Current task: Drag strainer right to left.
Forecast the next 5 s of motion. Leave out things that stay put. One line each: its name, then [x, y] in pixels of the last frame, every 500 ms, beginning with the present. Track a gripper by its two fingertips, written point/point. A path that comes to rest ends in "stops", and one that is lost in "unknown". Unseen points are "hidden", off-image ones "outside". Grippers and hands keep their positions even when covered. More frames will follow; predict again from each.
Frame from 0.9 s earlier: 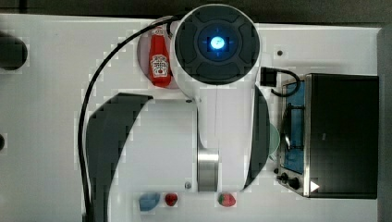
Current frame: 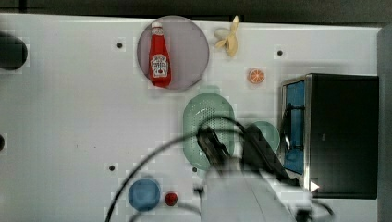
green oval strainer: [209, 132] [209, 132] [209, 132] [205, 132] [197, 132] [187, 132] [170, 133] [152, 136] [136, 136] [121, 132] [105, 132]
gripper: [235, 176]/[211, 138] [218, 154]/[206, 126] [212, 147]/[206, 122] [201, 150]/[198, 126] [189, 144]/[188, 120] [168, 146]/[167, 122] [148, 144]/[149, 119] [132, 150]/[132, 126] [121, 148]/[121, 123] [104, 139]/[107, 114] [81, 138]/[84, 113]

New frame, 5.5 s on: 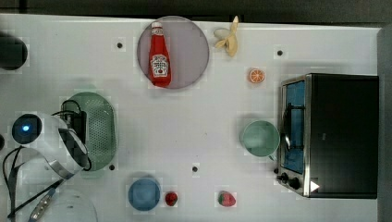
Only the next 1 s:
gripper: [78, 150]/[79, 125] [90, 151]/[84, 123] [142, 121]/[128, 80]

